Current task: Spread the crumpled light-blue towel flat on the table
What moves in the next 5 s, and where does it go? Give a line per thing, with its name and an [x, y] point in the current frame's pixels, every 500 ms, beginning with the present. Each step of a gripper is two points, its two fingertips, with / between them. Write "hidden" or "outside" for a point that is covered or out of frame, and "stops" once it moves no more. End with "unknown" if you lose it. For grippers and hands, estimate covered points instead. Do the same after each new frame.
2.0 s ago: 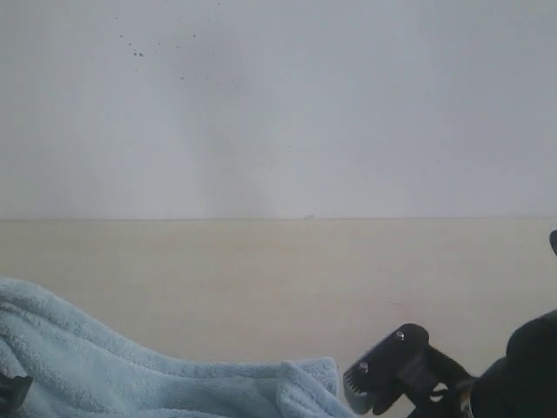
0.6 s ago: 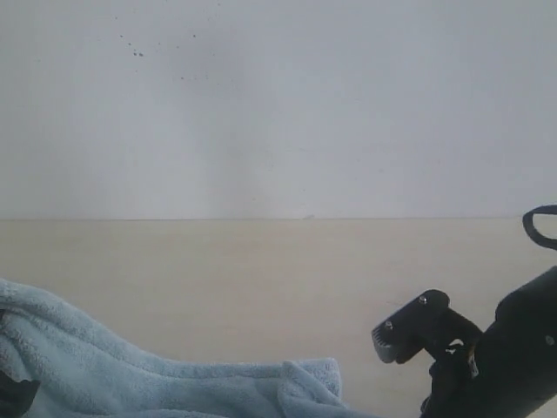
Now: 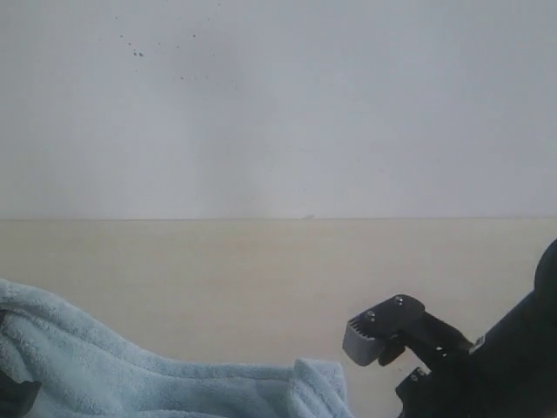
light-blue towel: [132, 375] [132, 375] [132, 375] [132, 375] [113, 373] stops

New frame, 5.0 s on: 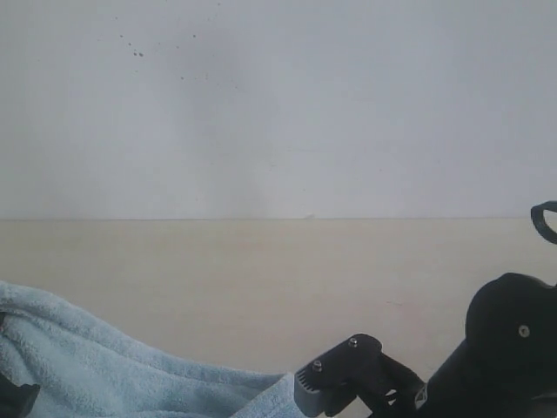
light-blue towel: [113, 373] [170, 380] [257, 330] [278, 326] [284, 342] [288, 341] [280, 334] [277, 330] [277, 329] [268, 323] [264, 322]
left gripper: [37, 389]/[27, 385] [31, 384]/[22, 381] outside outside outside [38, 309]/[36, 302] [76, 258]/[74, 252] [86, 233]/[83, 228] [77, 225]/[74, 221] [82, 199]/[72, 186] [82, 193]/[67, 176]
right gripper: outside outside outside outside outside [525, 242]/[530, 246] [461, 222]/[467, 225] [435, 222]/[453, 228] [434, 236]/[472, 247] [445, 259]/[484, 270] [449, 262]/[489, 271]

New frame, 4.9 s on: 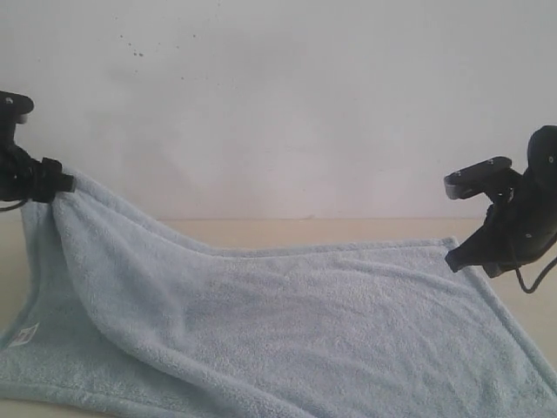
light-blue towel: [261, 320] [277, 329] [278, 331] [282, 332] [283, 333] [283, 334] [284, 335] [285, 337] [285, 338] stops
left gripper: [73, 185]/[60, 167] [117, 227]/[96, 211] [115, 256]/[93, 240] [78, 303]/[68, 296] [59, 345]/[53, 340] outside outside outside outside [1, 403]/[0, 398] [4, 404]/[2, 399]
right gripper: [450, 262]/[490, 272] [447, 259]/[486, 268] [448, 261]/[487, 270] [443, 266]/[479, 280] [440, 268]/[474, 284] [442, 280]/[476, 298] [447, 302]/[482, 321] [451, 323]/[488, 344] [459, 354]/[498, 371] [461, 361]/[500, 375] [484, 394]/[516, 406]

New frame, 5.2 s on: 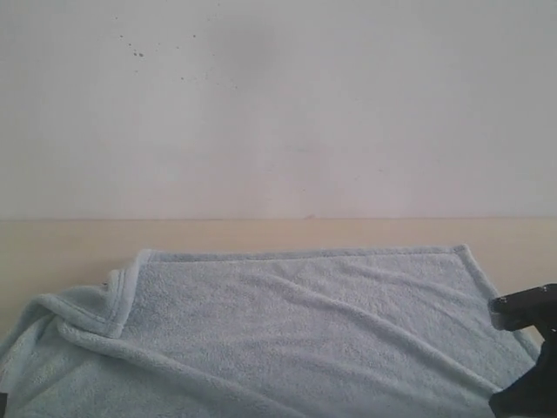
light-blue towel: [291, 341] [324, 350] stops
left gripper: [5, 404]/[3, 399] [16, 403]/[12, 397] [99, 307]/[57, 287] [181, 302]/[165, 280] [228, 341]/[213, 310] [208, 357]/[186, 333] [221, 343]/[198, 307] [220, 371]/[204, 335] [208, 343]/[192, 323] [199, 320]/[190, 304] [203, 308]/[192, 278]
right gripper: [493, 408]/[522, 416] outside [538, 406]/[547, 411] [528, 398]/[536, 395] [519, 388]/[527, 386] [515, 384]/[523, 382] [511, 378]/[519, 376] [509, 376]/[517, 374] [508, 374]/[516, 373] [506, 372]/[514, 370] [505, 369]/[513, 368]

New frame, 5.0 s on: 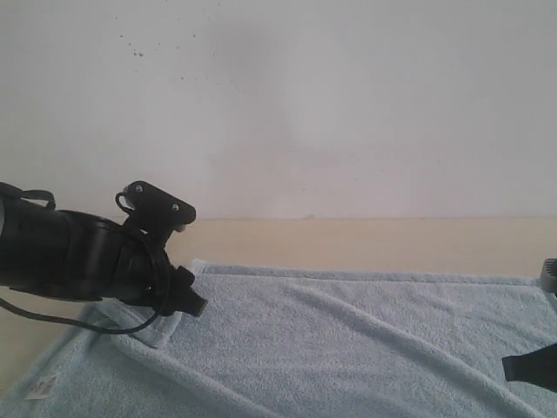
light-blue towel: [320, 349] [319, 349] [316, 348] [313, 347] [305, 345] [302, 345] stops
left gripper: [203, 308]/[192, 278] [199, 330]/[190, 303] [197, 324]/[189, 308] [194, 319]/[189, 313] [151, 259]/[147, 253] [126, 239]/[119, 233] [111, 226]/[95, 212] [84, 356]/[71, 347] [75, 416]/[57, 416] [87, 415]/[52, 386] [82, 416]/[70, 416]
right gripper: [505, 369]/[513, 368] [504, 368]/[511, 366] [503, 367]/[511, 365] [502, 366]/[510, 364] [505, 369]/[513, 368] [501, 364]/[509, 363] [499, 361]/[507, 360] [494, 359]/[502, 357] [460, 394]/[467, 393] stops

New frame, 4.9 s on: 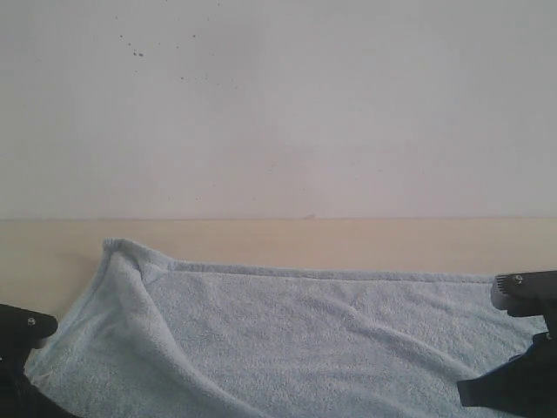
light-blue towel: [302, 345] [280, 347] [280, 347] [280, 347] [280, 347] [280, 347] [280, 347] [282, 348] [286, 350] stops
left gripper: [82, 416]/[70, 416] outside [40, 416]/[31, 416] [70, 407]/[64, 401] [80, 406]/[74, 401] [85, 408]/[79, 401] [87, 408]/[81, 402] [88, 408]/[82, 402] [89, 408]/[83, 402] [92, 380]/[86, 374] [47, 265]/[17, 253]
right gripper: [460, 394]/[467, 392] [459, 393]/[466, 391] [473, 413]/[481, 411] outside outside outside outside outside outside [509, 370]/[540, 351] [516, 276]/[538, 243]

